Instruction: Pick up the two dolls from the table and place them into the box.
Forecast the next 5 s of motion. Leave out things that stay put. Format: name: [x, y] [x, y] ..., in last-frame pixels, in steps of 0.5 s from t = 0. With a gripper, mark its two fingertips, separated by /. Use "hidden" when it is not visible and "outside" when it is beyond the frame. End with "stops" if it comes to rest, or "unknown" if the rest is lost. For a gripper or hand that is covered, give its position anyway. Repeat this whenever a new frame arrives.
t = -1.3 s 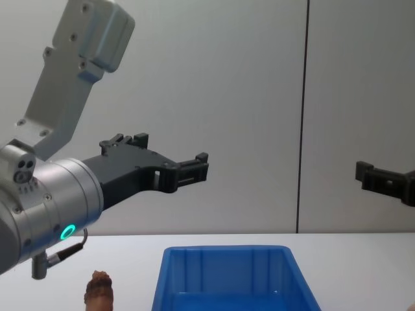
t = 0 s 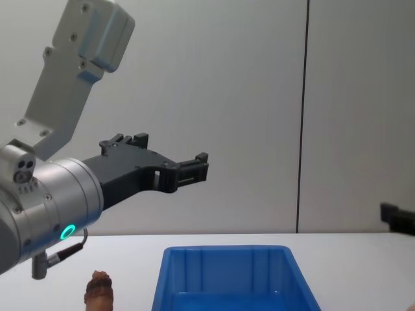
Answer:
pink toy pig: [413, 309] [413, 309] [413, 309] [413, 309] [413, 309] [405, 306] [367, 261] [328, 217] [271, 262] [251, 306] [256, 307]
right gripper: [386, 212]/[414, 194] outside outside outside outside outside outside [311, 216]/[335, 201] [274, 226]/[298, 210] [247, 239]/[281, 214] [277, 251]/[317, 222]

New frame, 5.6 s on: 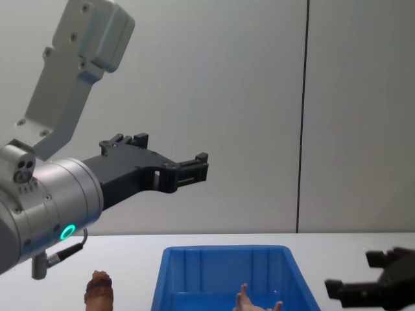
blue toy figure: hidden hidden hidden [350, 306] [341, 279] [300, 245] [239, 303] hidden hidden hidden hidden
left gripper: [143, 138]/[203, 157] [143, 138]/[203, 157] [143, 138]/[203, 157] [143, 138]/[203, 157] [143, 138]/[203, 157] [143, 138]/[203, 157] [143, 138]/[203, 157] [143, 138]/[203, 157] [143, 138]/[203, 157] [115, 158]/[176, 178] [69, 207]/[134, 227]
right gripper: [331, 288]/[372, 259] [385, 301]/[414, 272] outside outside [331, 293]/[354, 279] [293, 248]/[318, 233] [251, 253]/[280, 227] [291, 253]/[326, 227] [331, 253]/[371, 226] [356, 256]/[396, 230] [366, 257]/[407, 231]

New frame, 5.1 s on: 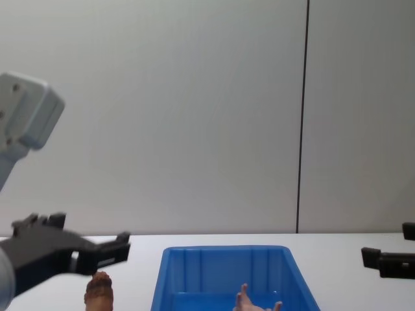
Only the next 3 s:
brown elongated toy: [99, 295] [99, 295] [101, 295] [103, 295] [106, 288] [108, 254] [139, 197]
left gripper: [60, 218]/[124, 238] [47, 260]/[111, 279] [61, 278]/[112, 291] [75, 296]/[112, 302] [86, 303]/[112, 305] [87, 265]/[111, 275] [118, 206]/[142, 218]

